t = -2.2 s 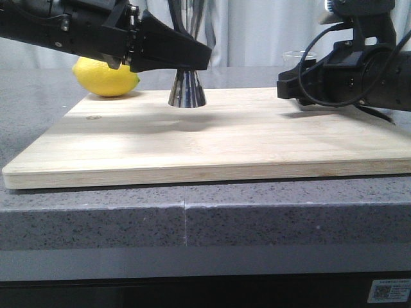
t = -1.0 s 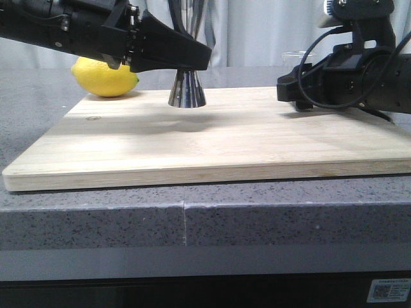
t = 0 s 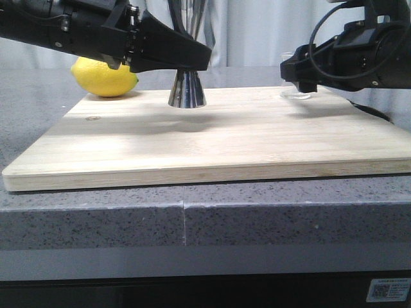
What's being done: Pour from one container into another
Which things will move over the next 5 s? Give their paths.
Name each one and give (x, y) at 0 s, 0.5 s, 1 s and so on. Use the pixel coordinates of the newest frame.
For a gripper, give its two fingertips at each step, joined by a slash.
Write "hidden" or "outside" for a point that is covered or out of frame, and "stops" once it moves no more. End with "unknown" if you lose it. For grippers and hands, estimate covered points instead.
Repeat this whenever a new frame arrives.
steel double-cone jigger: (187, 52) (187, 52) (187, 52) (187, 52) (187, 52) (187, 49) (188, 54) (190, 64) (190, 70) stops
robot's left gripper: (208, 58)/(209, 59) (208, 58)/(209, 59) (208, 58)/(209, 59) (208, 58)/(209, 60) (206, 61)/(208, 62) (207, 53)/(210, 55) (207, 57)/(209, 59) (208, 72)/(211, 74) (209, 79)/(211, 81) stops
robot's right gripper: (284, 67)/(318, 60) (290, 57)/(324, 49) outside outside outside outside outside outside stops

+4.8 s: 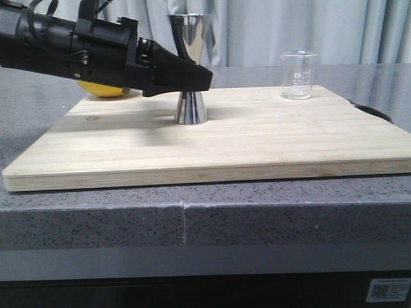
robot's left gripper: (209, 79)/(211, 81) (208, 79)/(213, 82) (207, 78)/(214, 84) (201, 79)/(208, 84) (169, 54)/(171, 58) outside outside outside outside outside outside

